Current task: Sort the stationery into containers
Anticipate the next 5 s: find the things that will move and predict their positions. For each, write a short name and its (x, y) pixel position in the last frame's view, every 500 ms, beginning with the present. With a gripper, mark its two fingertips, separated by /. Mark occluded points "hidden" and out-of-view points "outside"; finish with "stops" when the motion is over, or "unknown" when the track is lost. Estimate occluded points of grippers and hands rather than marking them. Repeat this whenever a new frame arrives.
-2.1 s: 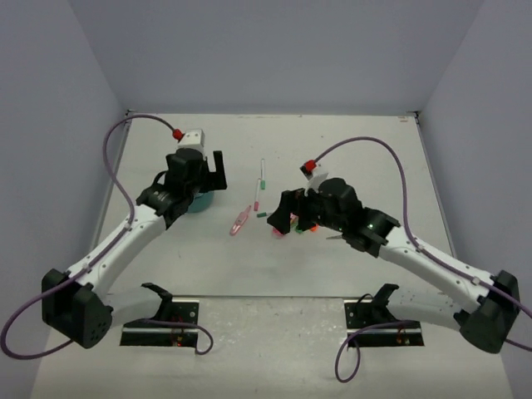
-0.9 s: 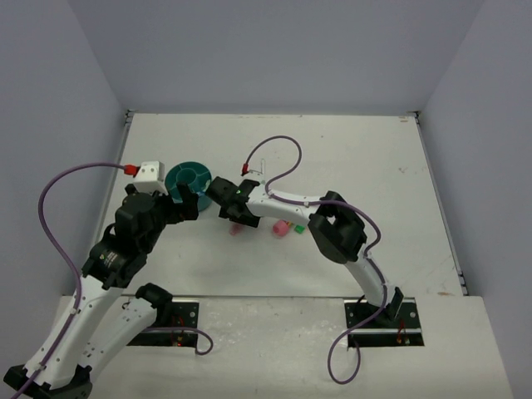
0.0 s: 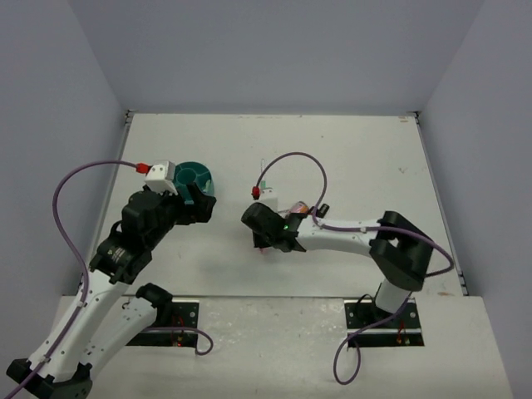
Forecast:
pink translucent correction tape: (263, 239) (257, 221) (256, 218) (257, 222) (254, 220) (253, 205) (259, 207) hidden hidden (267, 208) (272, 206)
robot's left gripper: (186, 197)/(214, 198) (239, 213)/(253, 214) (255, 210)/(259, 211) (257, 210)/(257, 210) (253, 211)/(253, 211) (249, 185)/(250, 185) (261, 198)/(261, 199) (266, 207)/(266, 207) (263, 204)/(263, 205) (264, 201)/(267, 206) (270, 202)/(276, 209)
robot's right gripper: (256, 238)/(261, 237) (254, 230)/(259, 227) (257, 228)/(263, 225) (257, 231)/(263, 228) (252, 234)/(257, 232) (255, 262)/(274, 249) (265, 235)/(276, 230) (256, 217)/(264, 215) (254, 217)/(258, 215) (260, 221)/(261, 221) (267, 222)/(268, 221)

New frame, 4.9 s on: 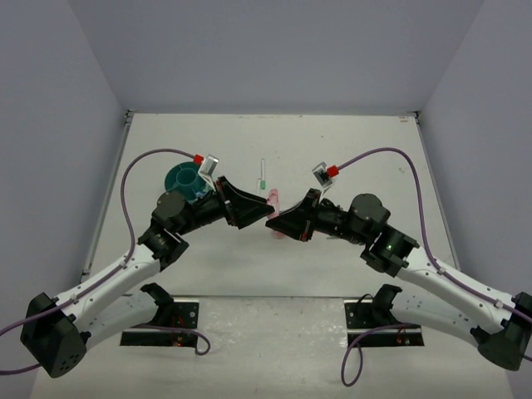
pink translucent correction tape: (273, 205) (270, 211) (268, 215) (262, 207) (255, 200) (257, 205) (260, 211) (267, 219) (277, 230) (279, 235) (280, 233)
robot's left gripper: (266, 200)/(273, 207) (273, 201)/(273, 206) (271, 202)/(271, 203) (269, 195)/(269, 196) (259, 185)/(259, 187) (264, 193)/(264, 194) (269, 200)/(269, 202) (274, 212)/(275, 223) (277, 225)/(275, 245) (281, 225)/(281, 233) (282, 230)/(282, 232)
robot's right gripper: (267, 221)/(268, 220) (266, 230)/(266, 229) (269, 233)/(270, 232) (262, 220)/(263, 219) (254, 208)/(255, 207) (251, 209)/(252, 207) (256, 214)/(257, 212) (265, 229)/(265, 226) (271, 241)/(271, 238) (276, 251)/(276, 248) (277, 249)/(277, 246)

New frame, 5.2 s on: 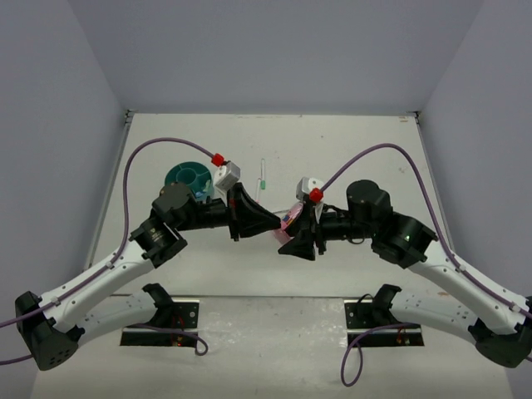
pink translucent correction tape: (280, 231) (250, 190) hidden hidden hidden hidden hidden hidden hidden (208, 180) (208, 180)
robot's left gripper: (280, 220)/(281, 222) (243, 177)/(245, 177) (197, 163)/(200, 162) (197, 163)/(199, 162) (199, 165)/(202, 164) (203, 173)/(205, 172) (194, 173)/(210, 170) (193, 159)/(209, 154) (177, 172)/(208, 167) (181, 196)/(211, 198) (186, 201)/(215, 205)
robot's right gripper: (279, 249)/(280, 235) (282, 240)/(296, 213) (282, 246)/(297, 221) (281, 248)/(295, 224) (280, 250)/(295, 226) (279, 250)/(294, 226) (279, 250)/(293, 227) (277, 248)/(292, 226) (277, 221)/(305, 216) (286, 201)/(316, 201) (297, 178)/(322, 188)

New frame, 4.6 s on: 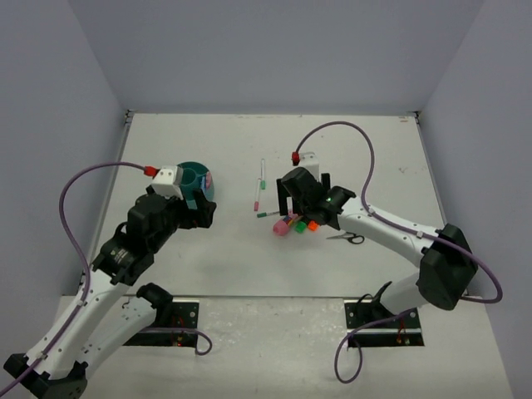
pink-capped tube of colored pens: (290, 219) (290, 219) (290, 219) (290, 219) (291, 219) (290, 216) (287, 212) (277, 210) (268, 208) (262, 209) (256, 209)
robot's left gripper: (184, 200)/(214, 203) (188, 202)/(216, 206) (187, 201)/(216, 206) (187, 201)/(216, 206) (187, 201)/(216, 206) (188, 201)/(216, 207) (205, 209)/(230, 215) (223, 218)/(243, 227) (243, 215)/(257, 226) (249, 214)/(261, 223) (256, 214)/(261, 219)
robot's right gripper: (287, 203)/(316, 199) (295, 187)/(317, 198) (289, 200)/(305, 212) (290, 206)/(304, 218) (289, 211)/(302, 222) (290, 211)/(300, 220) (289, 202)/(299, 211) (283, 206)/(293, 214) (267, 199)/(277, 208) (259, 200)/(270, 208) (254, 200)/(264, 208)

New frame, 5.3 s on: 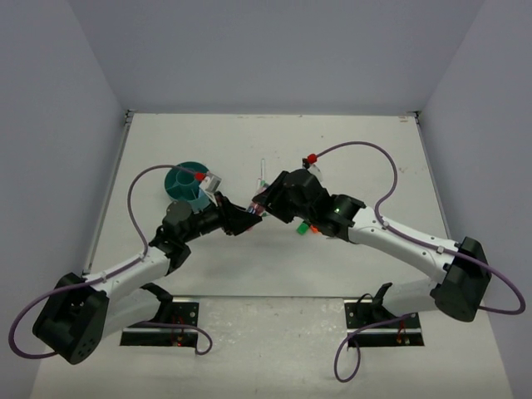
pink-capped tube of colored pens: (256, 209) (235, 174) (198, 147) hidden hidden (185, 177) stops
robot's left gripper: (255, 213)/(261, 217) (234, 181)/(244, 183) (189, 140)/(203, 138) (175, 160)/(189, 158) (177, 176)/(191, 174) (171, 172)/(194, 167) (159, 156)/(191, 149) (157, 179)/(190, 180) (161, 192)/(193, 195) (161, 192)/(193, 195) (179, 190)/(206, 193)
robot's right gripper: (255, 199)/(266, 207) (266, 192)/(287, 205) (310, 197)/(332, 206) (311, 210)/(338, 213) (308, 212)/(336, 214) (302, 212)/(330, 213) (286, 214)/(313, 210) (272, 218)/(284, 201) (278, 221)/(284, 209) (279, 218)/(280, 215) (285, 229)/(286, 227)

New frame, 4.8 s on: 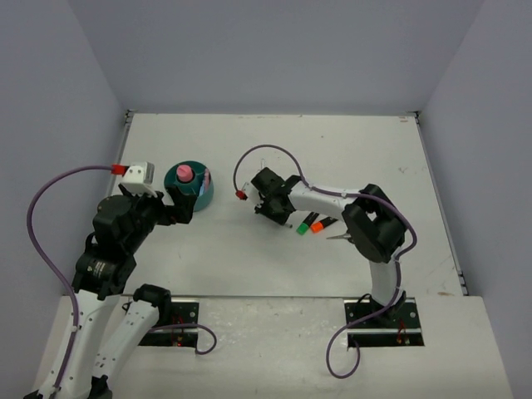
white marker with dark green cap: (274, 219) (271, 219) (268, 220) (265, 220) (240, 163) (187, 146) (184, 156) (180, 165) (179, 170) stops
robot's left gripper: (164, 193)/(195, 195) (219, 193)/(236, 199) (248, 198)/(259, 205) (265, 199)/(266, 200) (243, 149)/(245, 149) (180, 134)/(181, 134) (175, 144)/(177, 144) (176, 154)/(193, 144) (142, 124)/(169, 115) (160, 180)/(188, 178) (166, 189)/(194, 188)
robot's right gripper: (280, 222)/(281, 220) (270, 216)/(271, 215) (266, 225)/(267, 223) (266, 224)/(267, 223) (276, 225)/(297, 206) (291, 224)/(314, 208) (289, 226)/(311, 208) (285, 227)/(307, 210) (272, 189)/(289, 187) (268, 176)/(278, 175) (262, 178)/(272, 177)

